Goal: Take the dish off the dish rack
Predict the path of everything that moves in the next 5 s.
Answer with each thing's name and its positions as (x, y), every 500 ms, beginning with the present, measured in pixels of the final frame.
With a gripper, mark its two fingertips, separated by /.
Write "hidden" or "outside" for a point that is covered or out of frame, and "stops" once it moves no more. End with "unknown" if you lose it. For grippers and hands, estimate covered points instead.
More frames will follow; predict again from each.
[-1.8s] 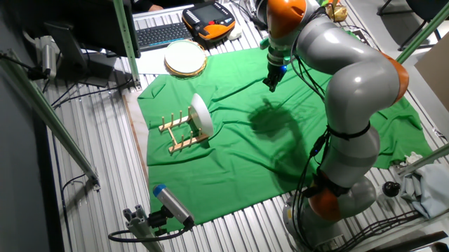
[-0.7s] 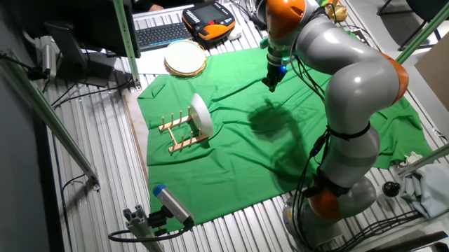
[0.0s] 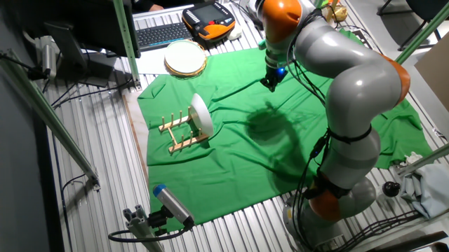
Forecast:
gripper: (271, 90)/(271, 90) (270, 90)/(270, 90) (258, 87)/(261, 86) (245, 94)/(255, 92) (234, 98)/(245, 96) (232, 99)/(242, 95) (231, 100)/(240, 95) (228, 103)/(240, 94) (225, 106)/(238, 99) stops

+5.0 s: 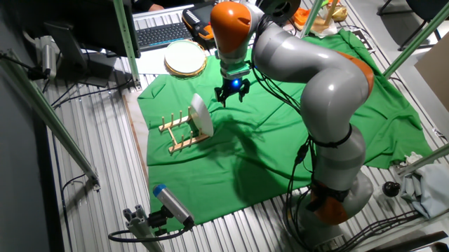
gripper: (225, 105)/(239, 100) (226, 104)/(237, 101) (213, 103)/(229, 100) (207, 105)/(223, 103) (202, 109)/(218, 108) (202, 113)/(214, 111) (200, 116)/(214, 113) (200, 119)/(211, 117) (202, 120)/(207, 119) stops

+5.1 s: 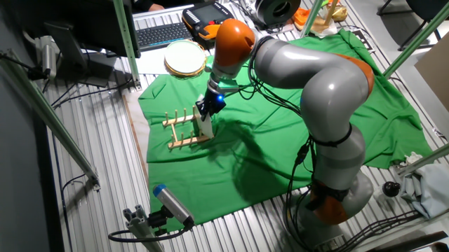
white dish: (203, 117) (205, 118) (206, 118) (207, 118) (208, 118) (209, 118) (212, 118) (213, 118) (216, 118) (218, 118) (221, 116)
wooden dish rack: (186, 129) (188, 128) (191, 127) (192, 127) (194, 126) (196, 126) (199, 126) (200, 126) (201, 127) stops
gripper: (203, 118)/(207, 118) (204, 117)/(207, 117) (205, 116)/(207, 116) (205, 116)/(207, 116) (206, 115)/(207, 115) (207, 113)/(208, 114) (209, 112)/(210, 112) (211, 111)/(212, 111) (214, 109)/(215, 109) (217, 108)/(217, 109) (220, 106)/(221, 106)

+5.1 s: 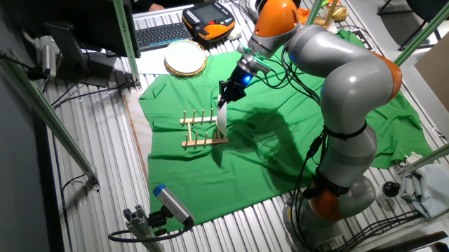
white dish: (222, 115) (229, 110) (240, 103) (248, 98) (257, 94) (260, 92) (258, 92) (257, 93) (255, 95) (253, 97) (251, 99)
gripper: (221, 105)/(222, 106) (227, 101)/(228, 101) (236, 97)/(237, 97) (243, 94)/(244, 93) (249, 93)/(250, 93) (250, 94)/(251, 93) (249, 94)/(250, 94) (247, 96)/(248, 95) (245, 97)/(246, 97) (244, 99)/(245, 99) (242, 102)/(242, 101)

